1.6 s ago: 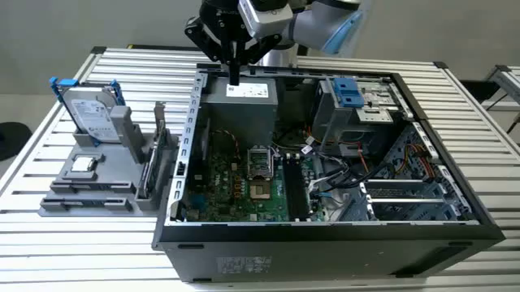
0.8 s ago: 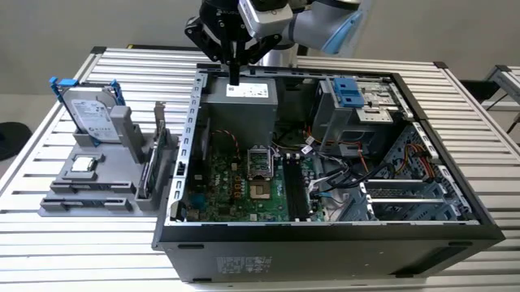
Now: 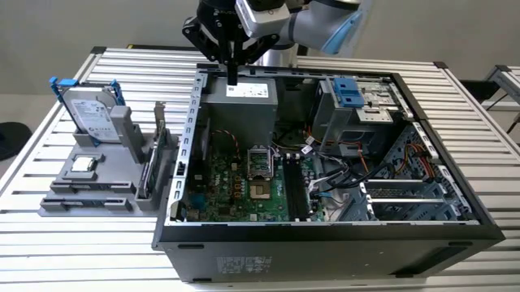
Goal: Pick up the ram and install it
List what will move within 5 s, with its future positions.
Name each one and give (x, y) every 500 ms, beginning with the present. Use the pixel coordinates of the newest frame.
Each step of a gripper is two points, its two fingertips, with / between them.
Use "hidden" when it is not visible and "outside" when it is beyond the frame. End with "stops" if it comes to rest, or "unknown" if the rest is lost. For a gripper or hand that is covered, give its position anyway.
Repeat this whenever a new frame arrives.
gripper: (234, 82)/(234, 82) (230, 82)/(230, 82) (226, 82)/(226, 82) (222, 82)/(222, 82) (219, 82)/(219, 82) (215, 81)/(215, 81) (209, 81)/(209, 81) (204, 81)/(204, 81) (203, 81)/(203, 81) stops

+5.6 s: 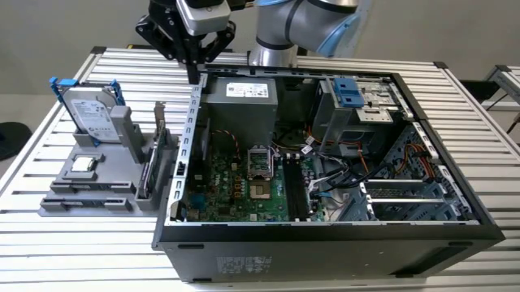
gripper: (196, 81)/(196, 81) (193, 81)/(193, 81) (190, 81)/(190, 81) (187, 81)/(187, 81) (184, 80)/(184, 80) (180, 80)/(180, 80) (176, 80)/(176, 80) (173, 80)/(173, 80) (170, 80)/(170, 80) (166, 80)/(166, 80) (163, 80)/(163, 80)

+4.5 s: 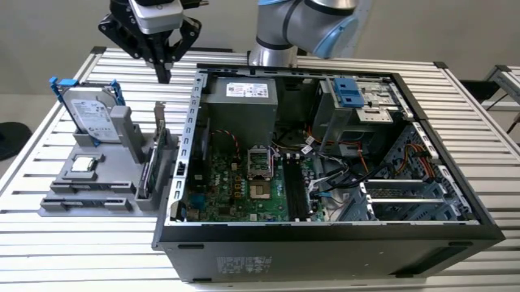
gripper: (166, 80)/(166, 80) (163, 80)/(163, 80) (161, 80)/(161, 80) (160, 80)/(160, 80) (160, 80)/(160, 80) (157, 80)/(157, 80) (153, 80)/(153, 80) (149, 79)/(149, 79) (144, 79)/(144, 79) (139, 79)/(139, 79) (134, 79)/(134, 79)

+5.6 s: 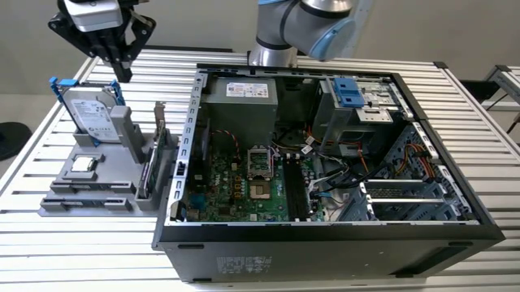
gripper: (126, 79)/(126, 79) (118, 79)/(118, 79) (110, 78)/(110, 78) (101, 78)/(101, 78) (93, 78)/(93, 78) (85, 78)/(85, 78) (78, 78)/(78, 78) (71, 77)/(71, 77) (66, 77)/(66, 77) (61, 77)/(61, 77) (60, 77)/(60, 77)

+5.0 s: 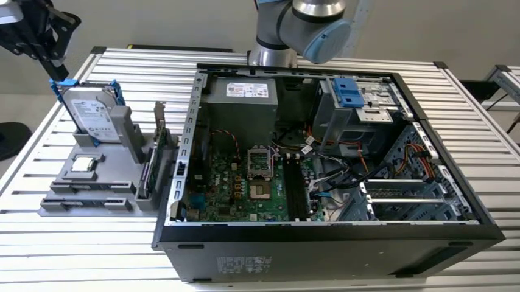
gripper: (60, 77)/(60, 77) (60, 77)/(60, 77) (58, 79)/(58, 79) (55, 83)/(55, 83) (52, 87)/(52, 87) (49, 92)/(49, 92) (45, 96)/(45, 96) (41, 101)/(41, 101) (38, 106)/(38, 106) (35, 110)/(35, 110) (34, 112)/(34, 112)

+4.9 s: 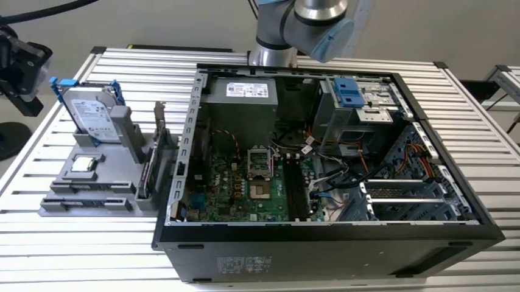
gripper: (34, 112)/(34, 112) (34, 112)/(34, 112) (34, 112)/(34, 112) (33, 112)/(33, 112) (33, 112)/(33, 112) (61, 107)/outside stops

